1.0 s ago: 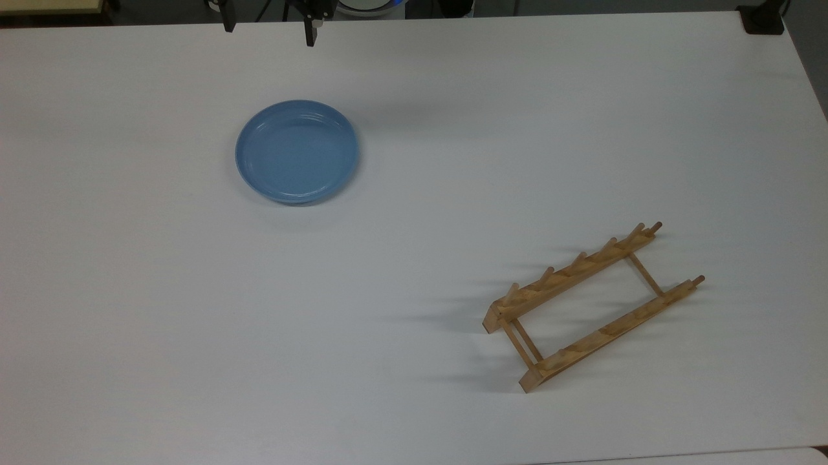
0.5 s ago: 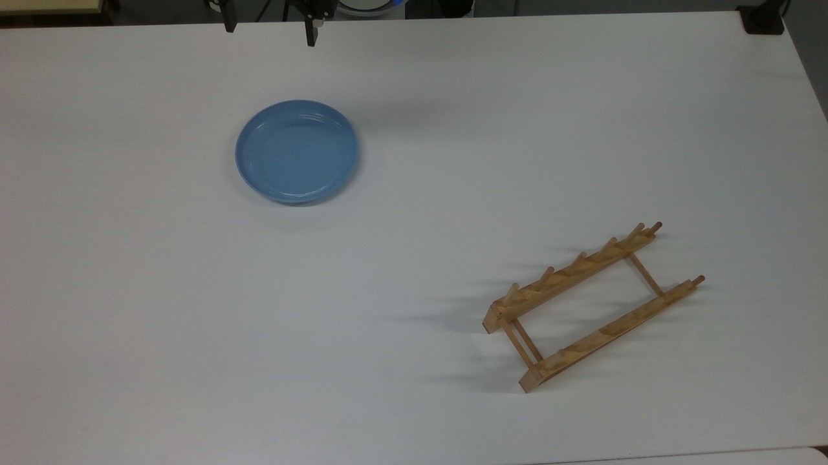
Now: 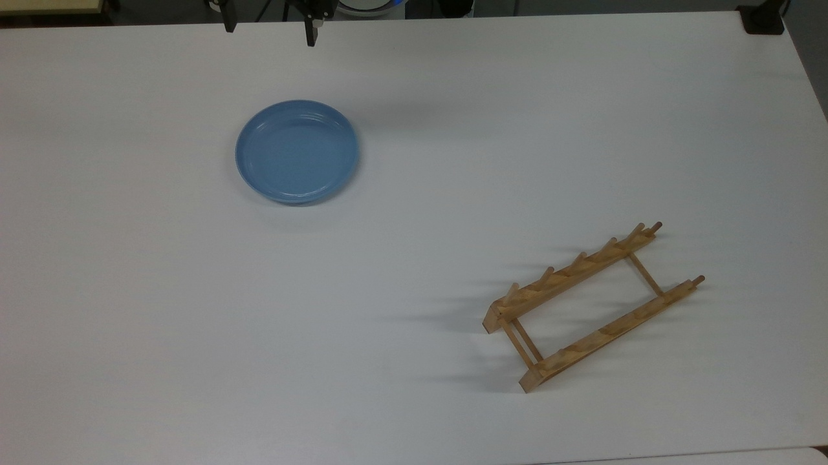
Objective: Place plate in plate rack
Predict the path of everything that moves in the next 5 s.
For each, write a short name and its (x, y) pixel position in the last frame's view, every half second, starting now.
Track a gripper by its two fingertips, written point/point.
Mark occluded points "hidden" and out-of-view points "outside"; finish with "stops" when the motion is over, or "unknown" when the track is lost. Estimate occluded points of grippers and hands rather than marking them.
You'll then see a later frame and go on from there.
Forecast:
blue plate: (296, 152) (296, 152) (296, 152) (296, 152) (296, 152) (296, 152) (296, 152) (312, 178) (317, 202) (384, 214) (439, 246)
gripper: (237, 30)/(310, 43) (229, 33)/(304, 40) (214, 41)/(288, 34) (203, 81)/(269, 75) (186, 132)/(245, 130) (203, 154)/(249, 152) (228, 160)/(250, 161) (251, 173)/(257, 174) (249, 182)/(252, 183) (302, 182)/(307, 183) (355, 189)/(359, 191)

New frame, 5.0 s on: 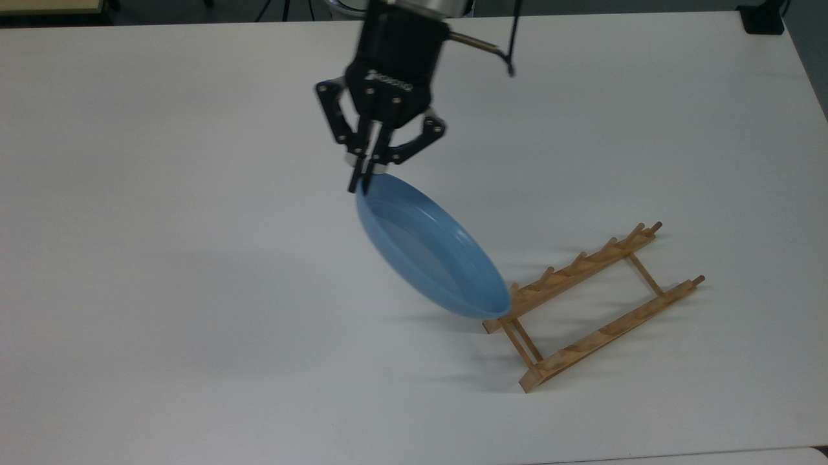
blue plate: (433, 245) (527, 250) (544, 272) (553, 282) (560, 286) (560, 293) (557, 302) (559, 308) stops
gripper: (351, 189)/(355, 191) (445, 186)/(450, 188) (473, 208)/(477, 210) (482, 223)/(486, 226) (494, 230)/(498, 232) (500, 235)/(504, 237) (502, 246)/(506, 248) (489, 229)/(537, 256) (480, 181)/(546, 219) (443, 92)/(509, 128) (379, 40)/(445, 69)

